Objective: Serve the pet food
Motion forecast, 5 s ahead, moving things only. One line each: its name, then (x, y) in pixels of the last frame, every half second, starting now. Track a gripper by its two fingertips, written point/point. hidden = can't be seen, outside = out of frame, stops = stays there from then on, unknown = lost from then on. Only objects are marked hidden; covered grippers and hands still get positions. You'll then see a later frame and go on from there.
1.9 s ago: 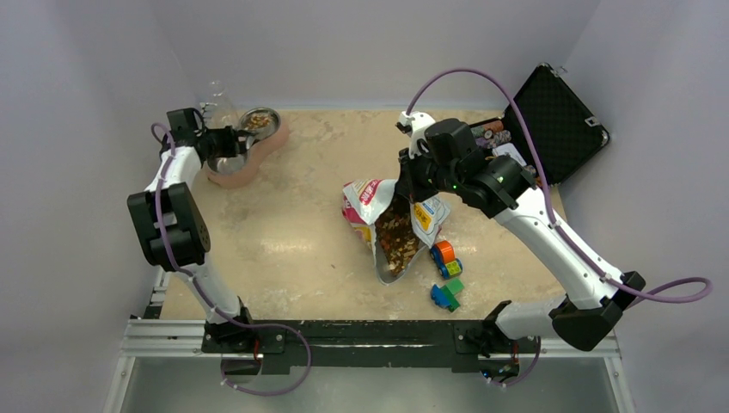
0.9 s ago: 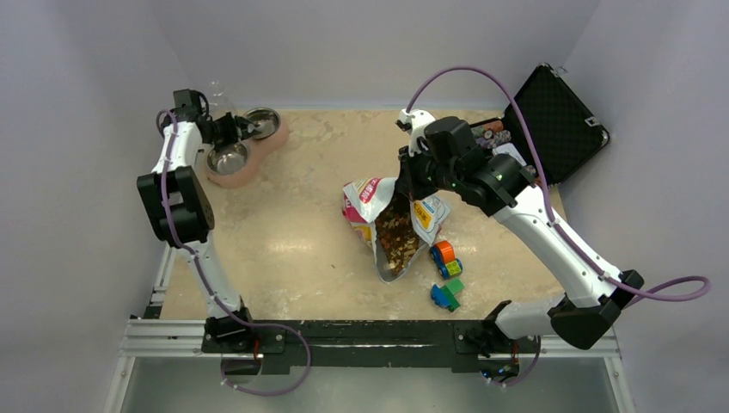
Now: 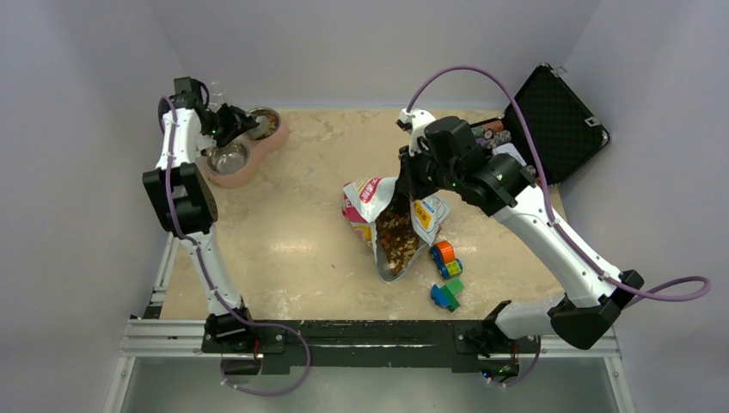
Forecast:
metal scoop: (254, 124) (255, 123) (256, 122) (256, 122) (255, 121) (255, 122) (256, 121) (290, 122) (312, 188) (328, 229) (348, 228)
printed pet food bag: (394, 221) (394, 221) (394, 221) (394, 221) (394, 221) (394, 221) (394, 220) (392, 215) (391, 208) stops
robot's left gripper: (259, 124)/(257, 120) (260, 121)/(258, 118) (263, 123)/(261, 119) (263, 123)/(261, 119) (264, 126)/(262, 123) (264, 126)/(262, 123) (262, 118)/(261, 114) (285, 132)/(286, 127) (304, 221)/(306, 219) (311, 270)/(314, 268) (325, 249)/(328, 246)
robot's right gripper: (396, 186)/(397, 186) (396, 186)/(397, 186) (396, 185)/(397, 185) (396, 185)/(397, 185) (396, 185)/(397, 185) (396, 185)/(397, 185) (396, 185)/(397, 184) (394, 176)/(394, 176) (389, 164)/(390, 163) (385, 160)/(385, 159) (383, 164)/(383, 164)

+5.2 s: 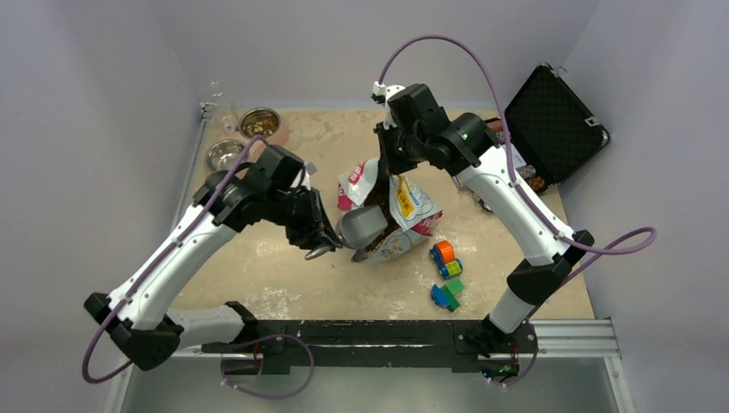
metal scoop: (358, 228) (345, 234) (352, 231) (365, 227) (367, 231) (365, 233) (365, 236) (359, 239) (346, 227) (319, 174) (289, 124)
printed pet food bag: (388, 210) (381, 221) (382, 222) (389, 220) (392, 221) (393, 221) (394, 221) (394, 221) (394, 217) (394, 221) (394, 225)
robot's left gripper: (337, 247)/(341, 245) (323, 254)/(329, 252) (340, 260)/(345, 257) (370, 251)/(374, 248) (361, 256)/(363, 254) (365, 250)/(367, 248) (358, 260)/(359, 258) (349, 269)/(350, 266) (338, 265)/(339, 263) (339, 210)/(339, 206) (299, 145)/(298, 141)
robot's right gripper: (380, 166)/(380, 166) (368, 176)/(369, 176) (366, 181)/(366, 181) (381, 183)/(382, 183) (388, 185)/(388, 185) (389, 184)/(389, 184) (391, 183)/(392, 183) (393, 180)/(393, 180) (399, 173)/(399, 173) (401, 180)/(402, 180) (397, 190)/(398, 189)

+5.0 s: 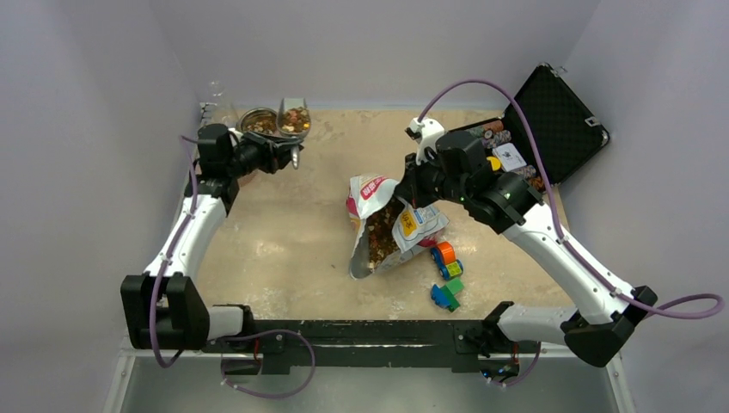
metal scoop: (294, 124) (263, 134) (240, 146) (233, 151) (230, 155) (226, 150) (223, 143) (225, 147) (234, 163) (246, 161) (274, 229)
robot's left gripper: (302, 145)/(302, 141) (265, 159)/(264, 155) (252, 161)/(250, 157) (243, 157)/(241, 153) (239, 153)/(237, 149) (238, 145)/(236, 142) (233, 136)/(230, 133) (230, 131)/(228, 128) (238, 148)/(236, 146) (245, 155)/(245, 151) (279, 252)/(282, 249)

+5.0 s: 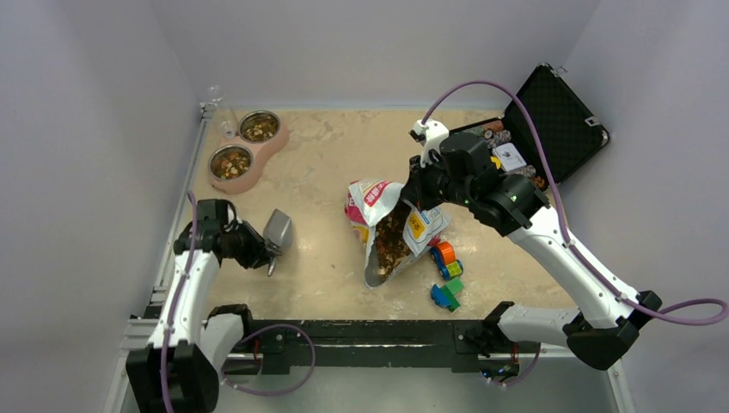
metal scoop: (277, 235) (263, 246) (250, 257) (245, 266) stops
printed pet food bag: (393, 228) (394, 229) (394, 229) (394, 229) (395, 230) (395, 229) (389, 223) (375, 222) (351, 228) (334, 241) (334, 241)
robot's left gripper: (277, 257)/(280, 253) (269, 270)/(271, 266) (252, 292)/(266, 267) (293, 235)/(316, 229) (356, 238)/(381, 242) (369, 232)/(369, 232) (357, 222)/(357, 222) (344, 218)/(344, 218) (291, 210)/(297, 206) (266, 257)/(277, 217) (284, 226)/(283, 201)
robot's right gripper: (403, 192)/(403, 192) (404, 193)/(404, 192) (404, 193)/(405, 193) (403, 194)/(403, 194) (403, 195)/(403, 194) (412, 240)/(436, 219) (415, 263)/(431, 231) (401, 245)/(409, 225) (397, 230)/(397, 230) (388, 237)/(388, 236) (388, 238)/(388, 238)

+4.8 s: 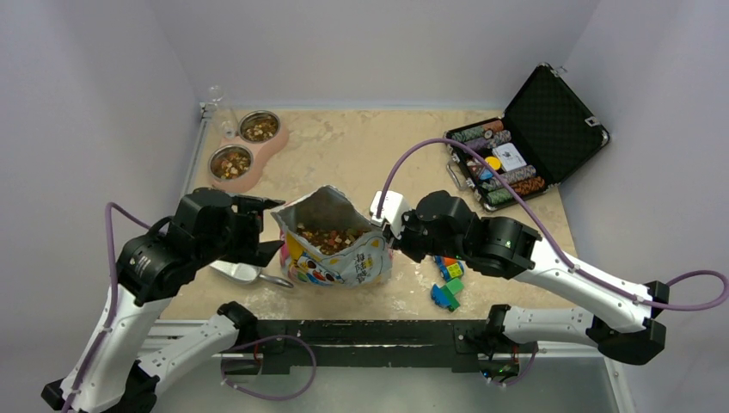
printed pet food bag: (334, 241) (334, 241) (337, 240) (356, 230) (354, 227) (349, 221) (319, 224) (306, 225) (308, 225) (317, 230) (329, 236)
robot's left gripper: (282, 239)/(283, 203) (287, 224)/(287, 204) (273, 210)/(273, 210) (295, 187)/(295, 187) (297, 184)/(297, 184) (292, 197)/(292, 197) (279, 201)/(279, 201) (277, 195)/(277, 195) (275, 197)/(275, 197) (259, 200)/(259, 200) (280, 204)/(282, 197)
robot's right gripper: (388, 238)/(388, 238) (388, 238)/(388, 237) (399, 223)/(400, 222) (422, 217)/(422, 216) (418, 218)/(418, 217) (414, 220)/(414, 220) (418, 207)/(419, 206) (346, 242)/(359, 208) (306, 222)/(315, 204) (383, 219)/(383, 218) (404, 225)/(404, 225)

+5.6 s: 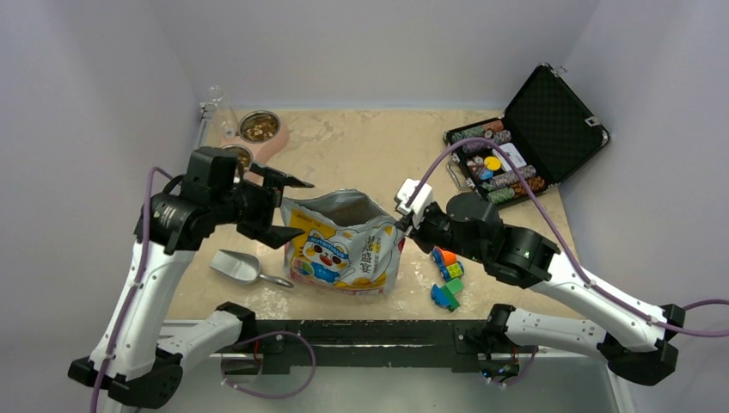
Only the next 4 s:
printed pet food bag: (343, 243) (344, 247) (343, 249) (344, 252) stops
robot's left gripper: (303, 229)/(311, 187) (301, 217)/(304, 194) (302, 210)/(302, 210) (301, 215)/(301, 215) stops
robot's right gripper: (396, 222)/(396, 222) (400, 226)/(400, 226) (386, 248)/(396, 214) (317, 237)/(327, 198) (335, 228)/(336, 224) (363, 234)/(364, 231) (378, 236)/(379, 235) (386, 238)/(386, 237) (393, 241)/(394, 240)

